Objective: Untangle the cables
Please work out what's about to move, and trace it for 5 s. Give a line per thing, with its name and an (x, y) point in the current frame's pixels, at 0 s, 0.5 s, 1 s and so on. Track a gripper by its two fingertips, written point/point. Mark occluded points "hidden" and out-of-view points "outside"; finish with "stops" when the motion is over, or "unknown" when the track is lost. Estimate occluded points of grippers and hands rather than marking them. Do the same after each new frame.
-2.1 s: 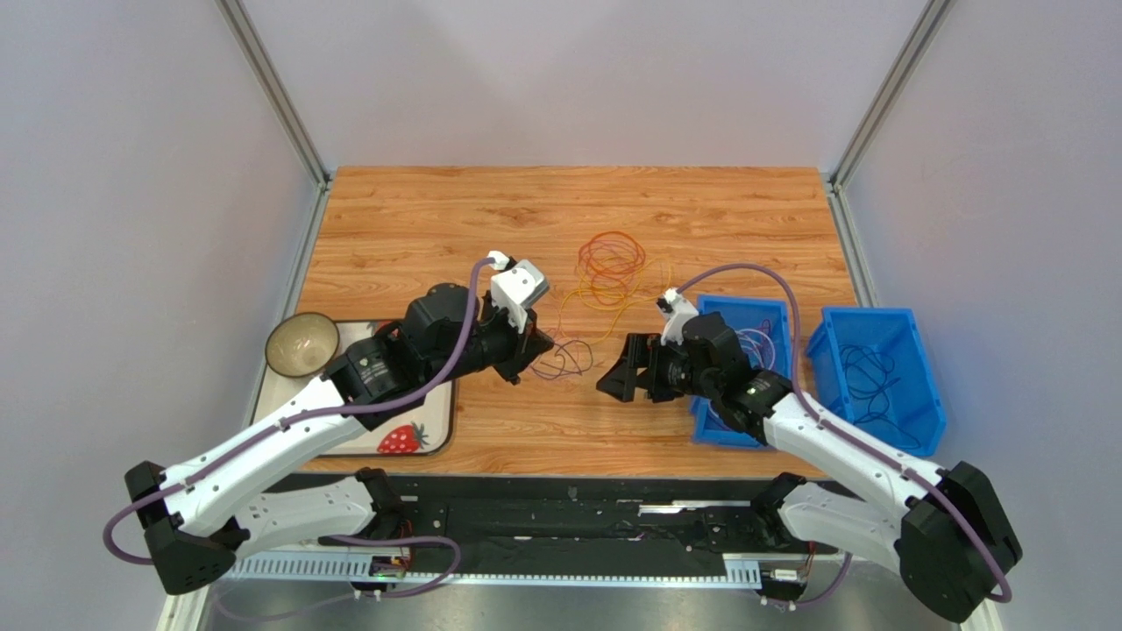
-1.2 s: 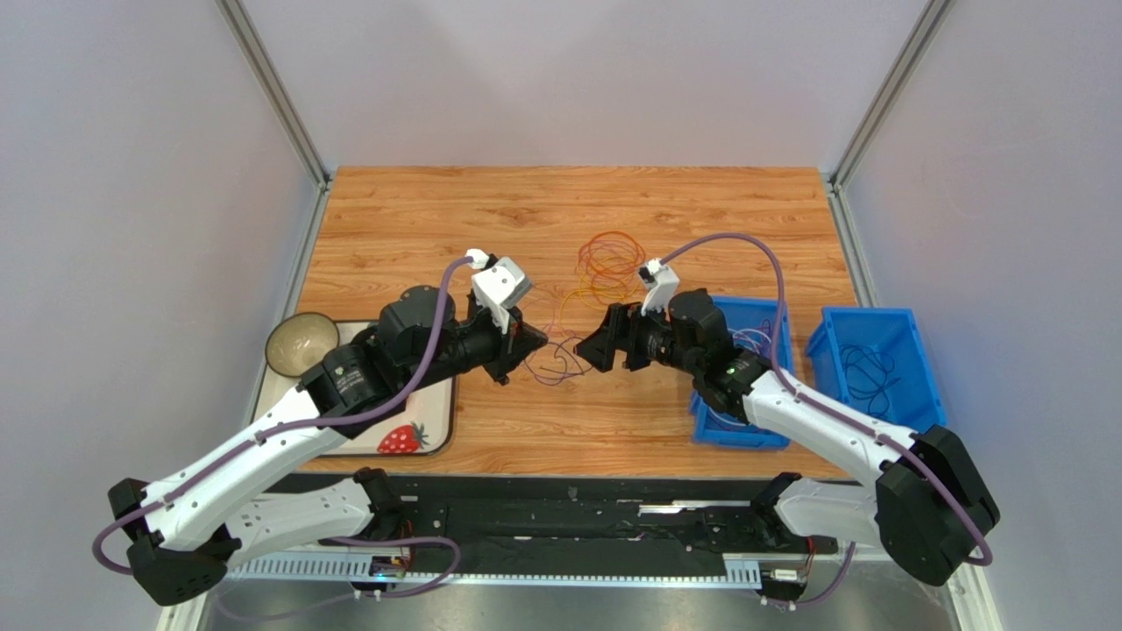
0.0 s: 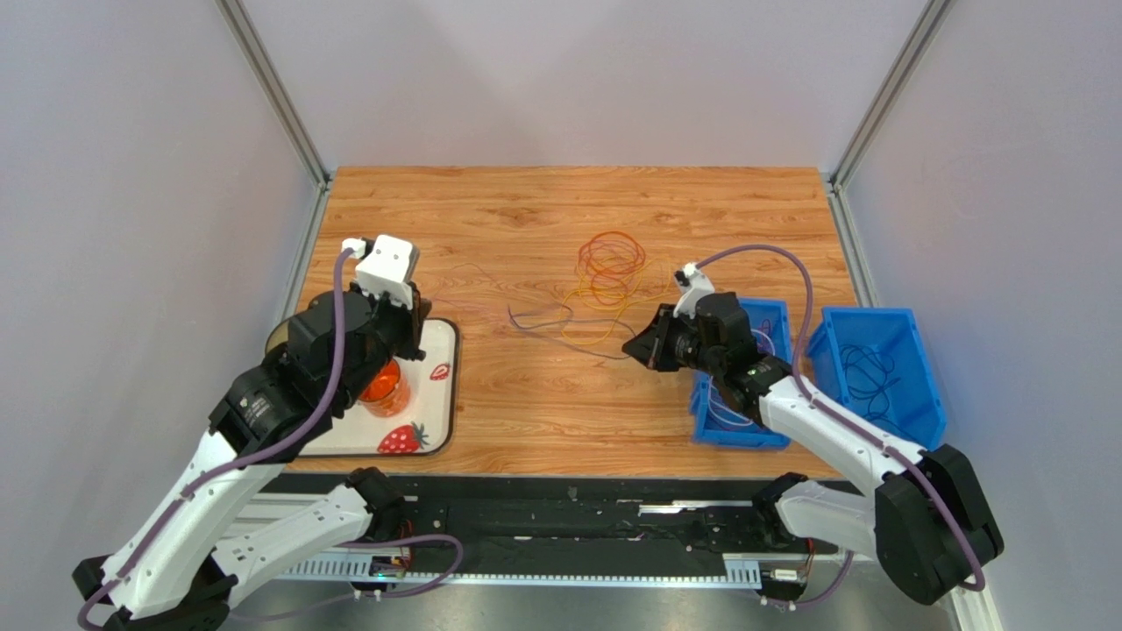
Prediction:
dark blue cable: (572, 331) (586, 323) (651, 281) (665, 264) (638, 256) (691, 209) (782, 216) (830, 233) (815, 231) (786, 225) (728, 232)
thin pink cable: (486, 296) (421, 295) (395, 301) (424, 300) (516, 296) (583, 299) (693, 320) (735, 365) (740, 375) stops
robot's left gripper: (427, 301)/(427, 301) (384, 295)/(384, 295) (335, 303)/(335, 303) (383, 297)/(383, 297) (478, 301)/(478, 301) (556, 308)/(556, 308) (698, 302)/(698, 302) (754, 327)/(754, 327) (734, 312)/(761, 333) (598, 307)/(629, 325) (459, 325)/(507, 336)
robot's right gripper: (625, 347)/(625, 347) (656, 340)/(656, 340) (722, 278)/(722, 278) (665, 266)/(665, 266) (656, 248)/(656, 248) (721, 175)/(721, 175) (814, 200)/(814, 200) (872, 215)/(872, 215) (861, 216)/(861, 216) (818, 206)/(818, 206) (756, 208)/(756, 208)

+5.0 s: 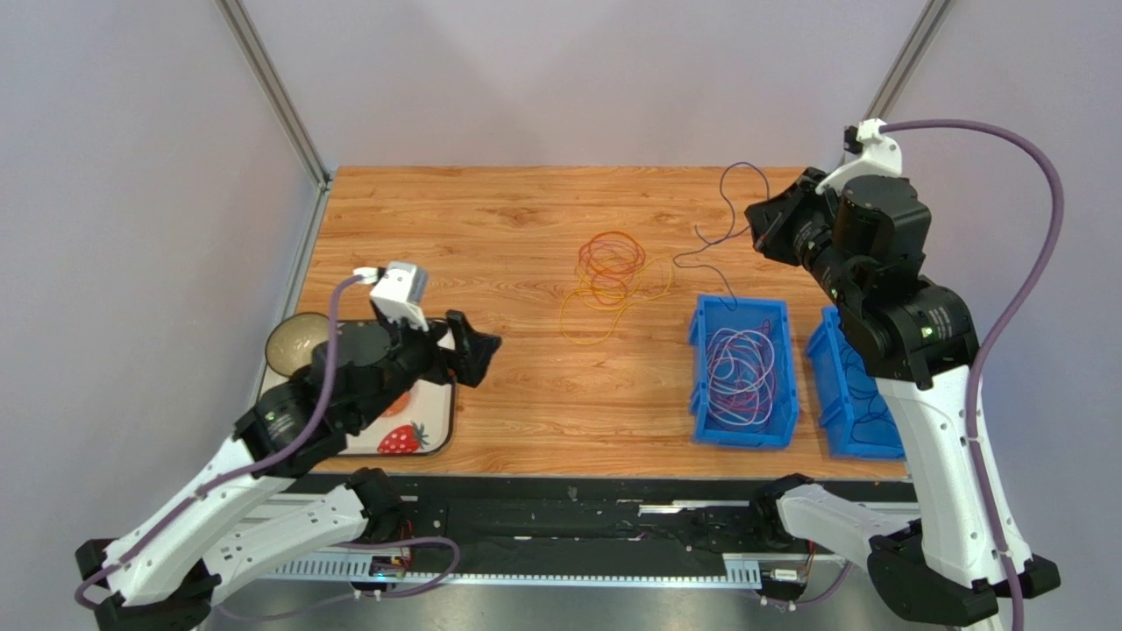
dark blue cable: (722, 233) (788, 235) (889, 295) hidden hidden hidden hidden hidden (871, 386) stops
robot's left gripper: (451, 325)/(500, 336) (401, 354)/(452, 363) (405, 359)/(453, 368) (408, 362)/(456, 375) (405, 361)/(453, 373) (404, 361)/(453, 373) (409, 361)/(459, 374) (405, 362)/(459, 374) (413, 357)/(468, 365) (471, 336)/(520, 343) (503, 308)/(548, 312)
robot's right gripper: (753, 209)/(753, 209) (827, 215)/(827, 215) (929, 292)/(929, 292) (936, 329)/(936, 329) (912, 340)/(912, 340) (895, 339)/(895, 339) (873, 308)/(906, 356) (701, 266)/(751, 281) (633, 323)/(676, 327) (650, 337)/(693, 339) (649, 359)/(690, 358)

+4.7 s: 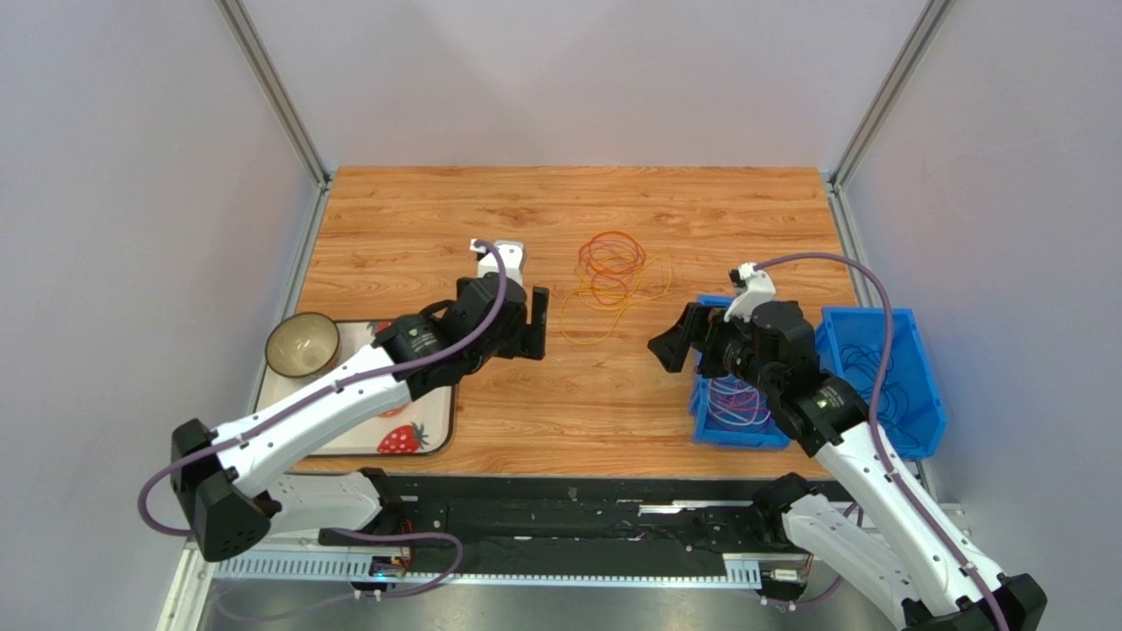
yellow cable: (612, 296) (612, 296) (612, 296) (612, 296) (612, 296) (612, 296) (612, 296) (591, 325) (584, 378) (600, 404) (606, 406)
robot's left gripper: (494, 323)/(541, 330) (521, 295)/(562, 300) (537, 306)/(571, 308) (549, 321)/(578, 311) (557, 340)/(576, 326) (571, 333)/(576, 328) (573, 331)/(573, 331) (561, 193)/(561, 193) (566, 280)/(566, 280) (587, 344)/(587, 344) (527, 346)/(562, 348)
robot's right gripper: (649, 344)/(691, 343) (649, 361)/(689, 360) (647, 373)/(686, 373) (640, 373)/(678, 372) stops

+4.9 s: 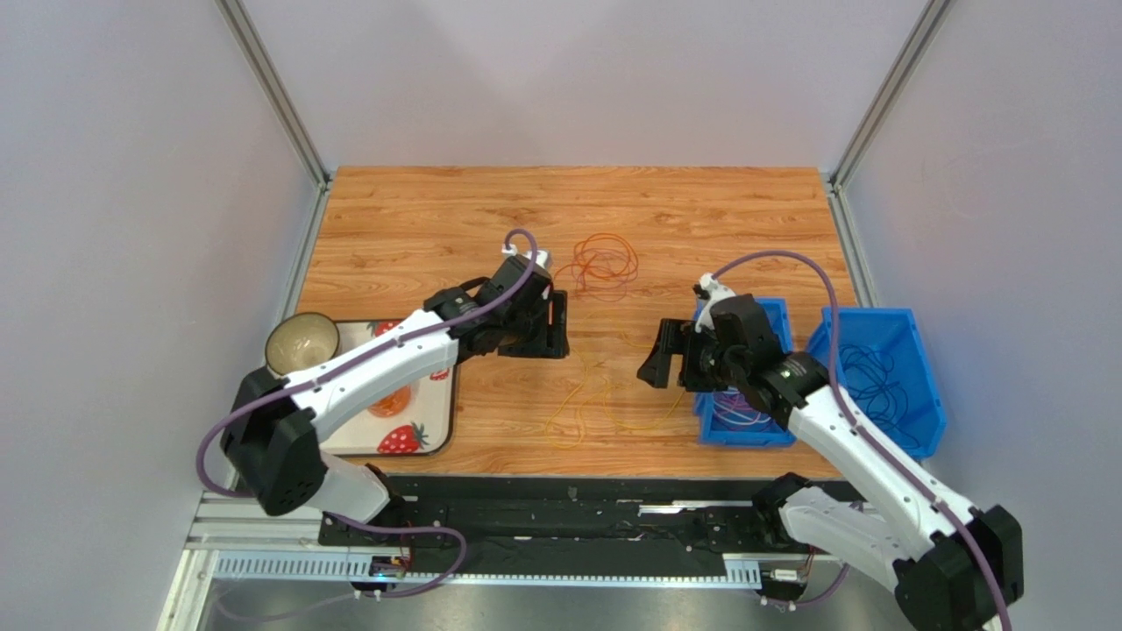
yellow cable: (605, 407) (614, 405) (614, 405) (614, 405) (614, 405) (614, 407) (612, 409) (615, 414) (606, 383) (627, 349) (692, 310)
robot's left gripper: (532, 348)/(566, 349) (438, 348)/(478, 347) (394, 359)/(438, 361) stops
robot's right gripper: (638, 375)/(677, 376) (619, 351)/(662, 347) (618, 352)/(661, 344) (610, 396)/(651, 390) (612, 420)/(654, 419) (600, 427)/(640, 427) (611, 432)/(630, 432) (624, 435)/(624, 435) (613, 369)/(613, 369) (632, 300)/(632, 300) (691, 255)/(691, 255)

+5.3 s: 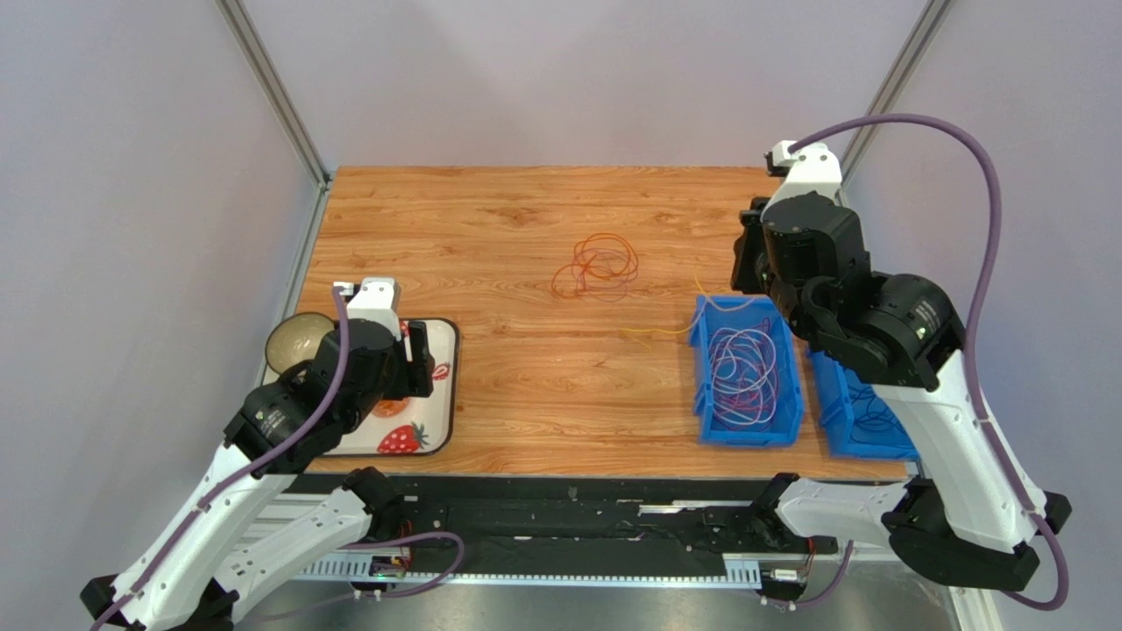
yellow cable: (701, 314) (744, 332) (776, 305) (792, 299) (792, 323) (772, 345) (747, 359) (742, 366) (743, 374) stops
robot's right gripper: (741, 244)/(741, 244) (784, 241)/(784, 241) (828, 202)/(828, 202) (841, 213)/(841, 213) (837, 246)/(837, 246) (784, 286)/(784, 286) (755, 302)/(755, 302) (712, 322)/(712, 322) (711, 345)/(711, 345) (713, 363)/(713, 363) (712, 366)/(717, 368)

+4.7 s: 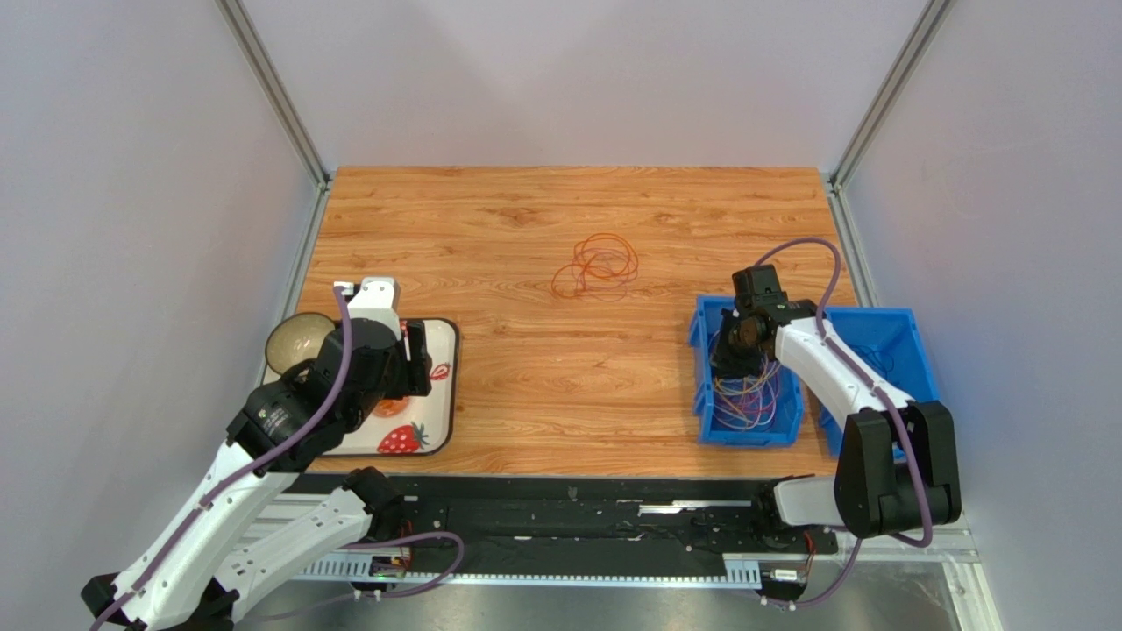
robot's left gripper: (388, 358)/(429, 359) (388, 358)/(429, 359) (388, 358)/(429, 359) (388, 358)/(429, 359) (407, 355)/(447, 358) (505, 293)/(535, 296) (562, 241)/(589, 242) (556, 240)/(582, 240) (574, 248)/(594, 248) (586, 251)/(586, 251) (570, 259)/(570, 259)
robot's right gripper: (712, 373)/(712, 373) (709, 352)/(727, 358) (727, 340)/(728, 341) (731, 373)/(731, 373) (722, 335)/(724, 336) (688, 361)/(694, 362) (686, 369)/(699, 370) (678, 375)/(691, 376) (673, 377)/(685, 378) stops

